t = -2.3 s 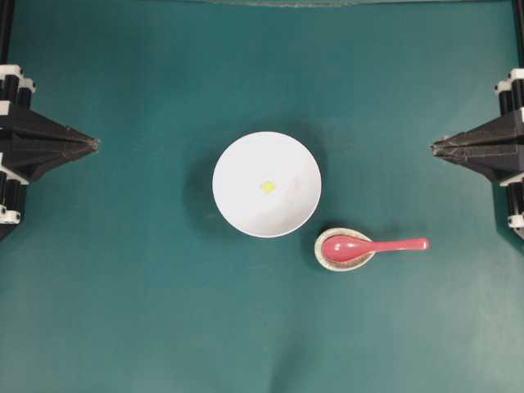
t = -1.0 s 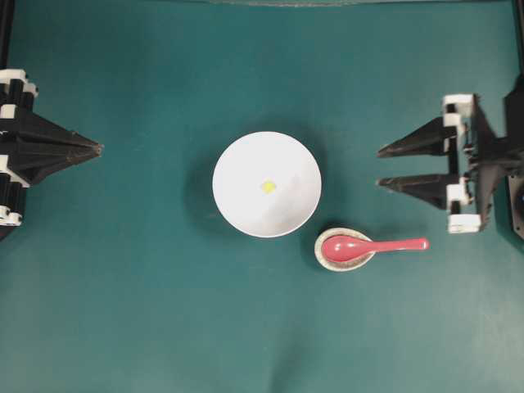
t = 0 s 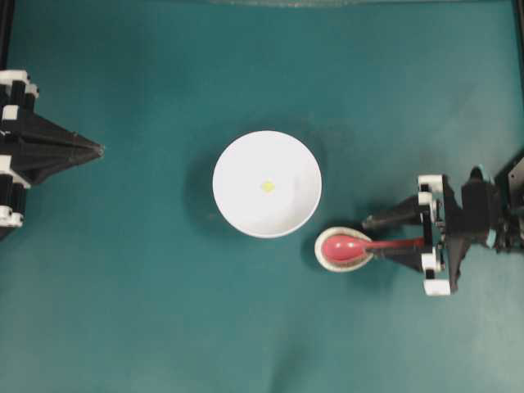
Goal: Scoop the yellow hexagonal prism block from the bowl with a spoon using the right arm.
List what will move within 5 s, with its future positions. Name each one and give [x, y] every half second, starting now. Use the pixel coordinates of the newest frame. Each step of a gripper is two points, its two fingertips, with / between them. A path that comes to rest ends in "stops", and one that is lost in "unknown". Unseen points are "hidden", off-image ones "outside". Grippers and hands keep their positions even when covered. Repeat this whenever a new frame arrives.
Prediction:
robot's right gripper: [372, 260]/[371, 214] [381, 259]/[381, 215] [387, 266]/[386, 222] [389, 265]/[388, 222] [388, 267]/[387, 223] [388, 258]/[387, 231] [391, 260]/[390, 234] [391, 267]/[390, 228] [386, 265]/[385, 225] stops

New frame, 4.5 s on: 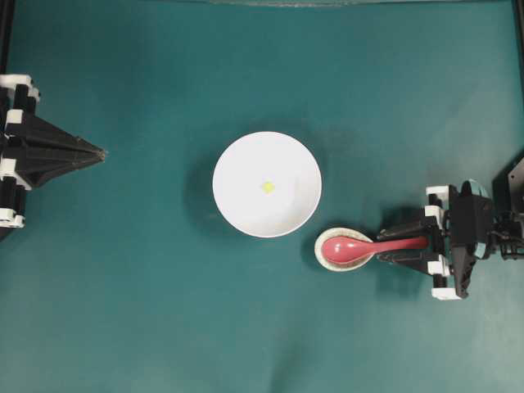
red spoon: [368, 247] [368, 247] [368, 247] [368, 247] [367, 246] [358, 240] [339, 219] [320, 187] [312, 170] [309, 172] [306, 175]
robot's left gripper: [100, 154]/[100, 161] [100, 153]/[99, 161] [100, 153]/[100, 161] [100, 154]/[100, 161] [100, 154]/[100, 161] [100, 153]/[99, 161] [99, 153]/[99, 161] [101, 153]/[100, 161] [106, 155]/[105, 163] [107, 149]/[106, 157] [112, 145]/[112, 153]
robot's right gripper: [386, 266]/[384, 226] [386, 266]/[384, 227] [387, 267]/[384, 226] [387, 264]/[386, 224] [387, 257]/[386, 229] [381, 258]/[379, 229] [359, 231]/[359, 203] [347, 189]/[348, 161] [330, 182]/[334, 156] [323, 180]/[330, 154] [319, 179]/[326, 154]

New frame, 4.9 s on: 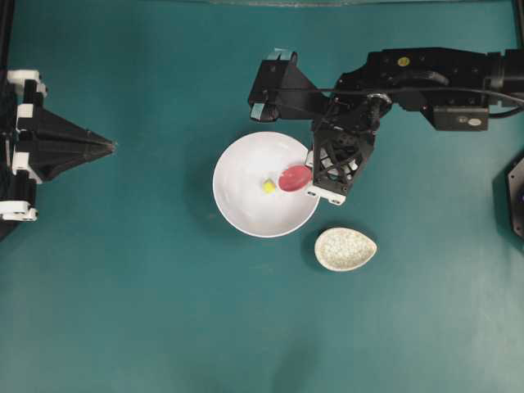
red spoon: [307, 174] [303, 179] [293, 181] [281, 186] [272, 185] [265, 183] [259, 180] [257, 176] [258, 169] [266, 156] [292, 143]
yellow hexagonal prism block: [268, 188] [268, 188] [259, 188] [246, 188] [237, 186] [230, 184] [223, 181] [222, 178] [224, 170] [234, 156] [258, 141]
robot's right gripper: [321, 180]/[328, 154] [315, 185]/[322, 159] [302, 189]/[309, 164] [287, 193]/[293, 168] [276, 190]/[282, 165] [271, 189]/[278, 164] [263, 185]/[270, 159] [263, 182]/[270, 156] [268, 179]/[275, 153] [282, 166]/[289, 139] [319, 154]/[324, 125]

